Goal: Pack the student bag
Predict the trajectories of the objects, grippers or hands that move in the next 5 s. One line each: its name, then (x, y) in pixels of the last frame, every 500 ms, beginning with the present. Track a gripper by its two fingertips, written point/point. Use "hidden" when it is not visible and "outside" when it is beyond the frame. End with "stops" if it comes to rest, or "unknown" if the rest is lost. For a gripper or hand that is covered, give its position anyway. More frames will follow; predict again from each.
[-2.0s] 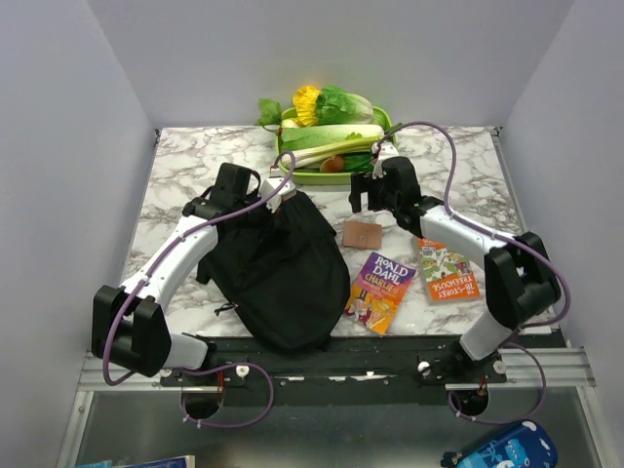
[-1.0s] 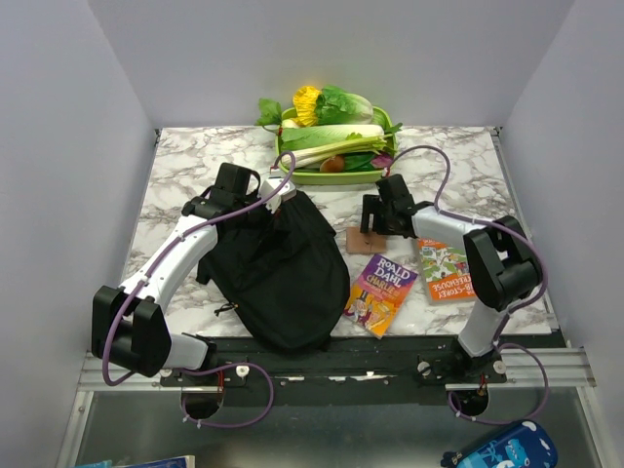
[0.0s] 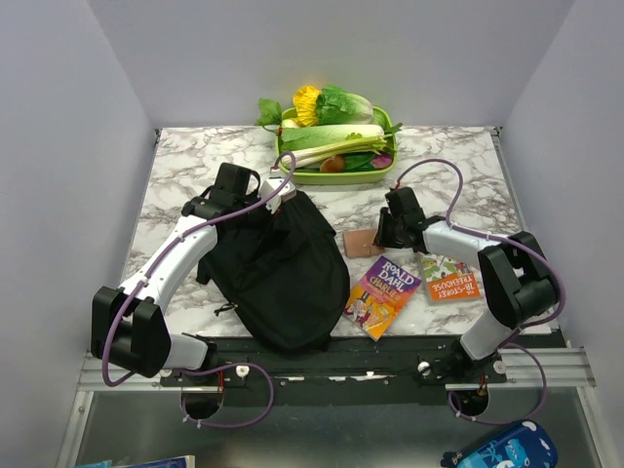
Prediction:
black backpack: (277, 269) (277, 269) (277, 269) (274, 265) (273, 263) (271, 260) (266, 258) stops
brown leather wallet: (363, 243) (365, 225) (352, 212) (310, 226) (283, 234) (277, 229) (276, 227) (299, 252) (316, 271) (315, 271) (307, 271)
robot's left gripper: (272, 231)/(272, 231) (272, 233)/(272, 233) (272, 231)/(272, 231) (269, 220)/(269, 220) (268, 219)/(268, 219) (273, 217)/(273, 217) (265, 217)/(265, 217) stops
robot's right gripper: (377, 240)/(383, 241) (379, 219)/(379, 219) (366, 205)/(366, 205) (323, 215)/(323, 215) (293, 221)/(293, 221) (288, 210)/(288, 210) (289, 211)/(289, 211) (297, 224)/(317, 223) (321, 246)/(342, 242) (324, 266)/(339, 263) (323, 262)/(323, 262)

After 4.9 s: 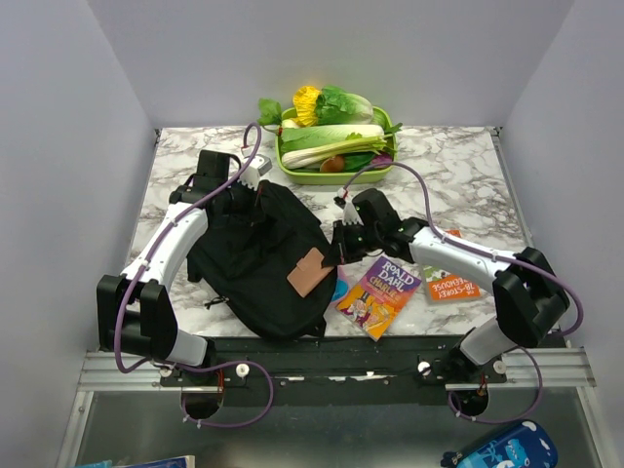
brown leather wallet: (310, 272) (296, 266) (286, 249) (274, 232) (265, 222) (262, 228) (260, 232) (259, 233) stops
robot's left gripper: (265, 217)/(265, 217) (264, 218)/(264, 218) (264, 218)/(264, 218) (264, 216)/(264, 216) (264, 209)/(264, 209) (262, 198)/(262, 198) (269, 204)/(270, 204) (233, 207)/(250, 211) (230, 240)/(242, 245) (234, 247)/(246, 255) (232, 245)/(243, 253)
robot's right gripper: (324, 263)/(324, 263) (312, 256)/(312, 256) (303, 240)/(303, 240) (292, 225)/(292, 225) (276, 214)/(276, 214) (255, 220)/(255, 220) (254, 226)/(264, 229) (278, 220)/(285, 218) (272, 236)/(272, 236) (257, 231)/(257, 231) (270, 233)/(270, 233)

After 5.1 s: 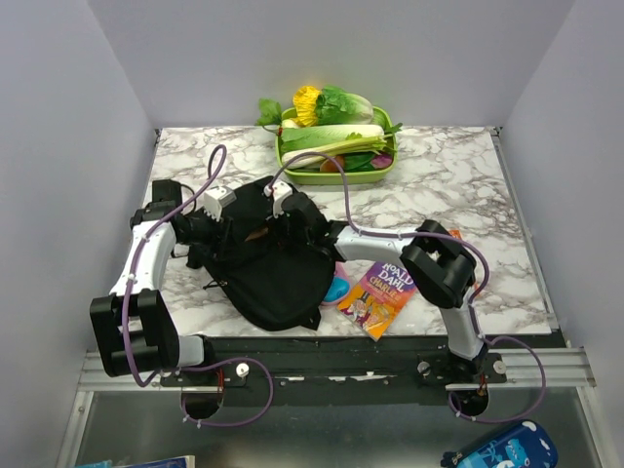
black backpack: (265, 254) (265, 254) (265, 254) (265, 254) (265, 254) (265, 254) (265, 254) (266, 255) (266, 256) (266, 257) (268, 266)
robot's left gripper: (231, 244)/(242, 253) (200, 235)/(214, 239) (206, 249)/(218, 251) (206, 249)/(218, 248) (216, 248)/(223, 250) (219, 248)/(225, 250) (214, 245)/(235, 253) (230, 247)/(243, 259) (230, 258)/(230, 258) (230, 263)/(230, 263) (243, 265)/(243, 265)
robot's right gripper: (269, 231)/(269, 231) (243, 203)/(252, 195) (229, 239)/(238, 229) (226, 246)/(235, 235) (227, 245)/(231, 241) (236, 240)/(236, 240) (244, 226)/(244, 226) (245, 227)/(245, 227) (248, 233)/(252, 231) (233, 239)/(241, 233) (262, 256)/(268, 249)

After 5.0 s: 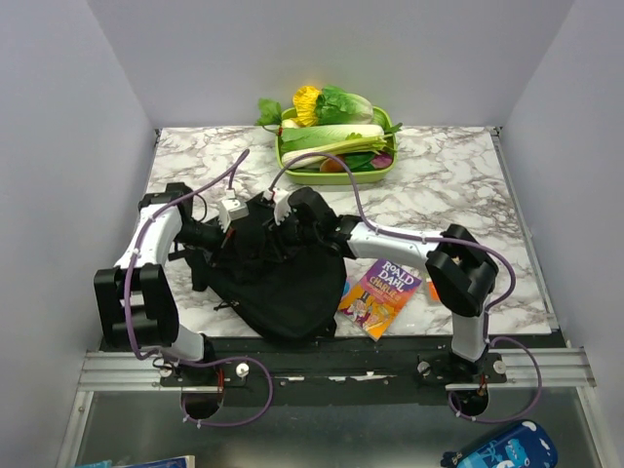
black backpack: (268, 266) (266, 266) (266, 266) (266, 266) (268, 268) (275, 268) (278, 269) (281, 269) (284, 269) stops
robot's left gripper: (244, 265)/(244, 265) (243, 234)/(250, 241) (246, 263)/(251, 270) (248, 271)/(248, 271) (255, 271)/(255, 271) (258, 276)/(258, 276) (264, 277)/(264, 277) (265, 275)/(265, 275) (267, 277)/(267, 277) (270, 277)/(270, 277) (267, 241)/(274, 252)
robot's right gripper: (262, 256)/(268, 249) (275, 268)/(279, 263) (274, 276)/(278, 272) (280, 272)/(283, 269) (287, 271)/(291, 267) (274, 256)/(289, 246) (281, 267)/(293, 260) (275, 278)/(285, 271) (271, 268)/(280, 264) (277, 267)/(287, 263) (299, 278)/(299, 278)

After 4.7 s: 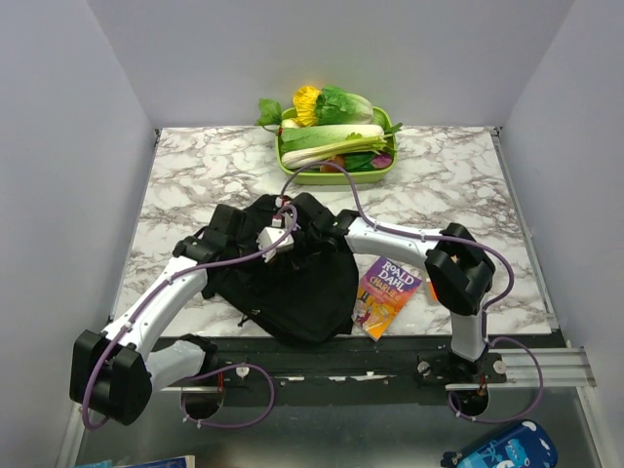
black backpack: (286, 269) (288, 274) (297, 269) (286, 253) (265, 246) (272, 261) stops
robot's left gripper: (270, 275)/(270, 275) (272, 247)/(277, 256) (278, 269)/(281, 276) (282, 263)/(285, 270) (269, 264)/(272, 272) (283, 258)/(286, 267) (299, 252)/(303, 262) (293, 262)/(298, 272) (298, 265)/(298, 265) (296, 249)/(296, 249) (292, 256)/(292, 256)
robot's right gripper: (286, 270)/(286, 270) (300, 278)/(300, 278) (310, 254)/(310, 254) (284, 229)/(284, 229) (279, 221)/(279, 221) (277, 231)/(277, 231) (284, 229)/(284, 229) (286, 220)/(292, 217) (305, 230)/(313, 226) (317, 249)/(326, 245) (313, 269)/(325, 265)

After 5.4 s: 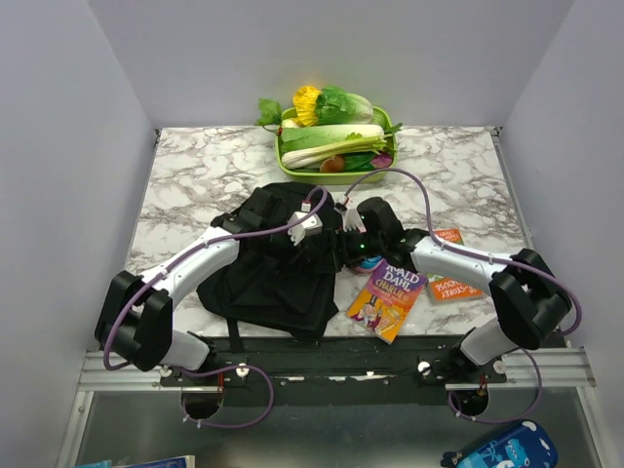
robot's left gripper: (294, 261)/(300, 273) (297, 266)/(303, 277) (301, 268)/(301, 268) (300, 261)/(300, 261) (299, 263)/(299, 263) (301, 265)/(301, 265) (290, 267)/(290, 267) (240, 258)/(240, 258) (204, 249)/(228, 265) (203, 271)/(225, 287) (213, 279)/(213, 279)
robot's right gripper: (316, 270)/(328, 266) (322, 268)/(335, 264) (320, 269)/(332, 265) (316, 259)/(328, 255) (314, 266)/(327, 263) (311, 271)/(315, 270) (317, 271)/(317, 271) (320, 271)/(320, 271) (315, 262)/(326, 258) (306, 193)/(328, 185) (316, 208)/(316, 208)

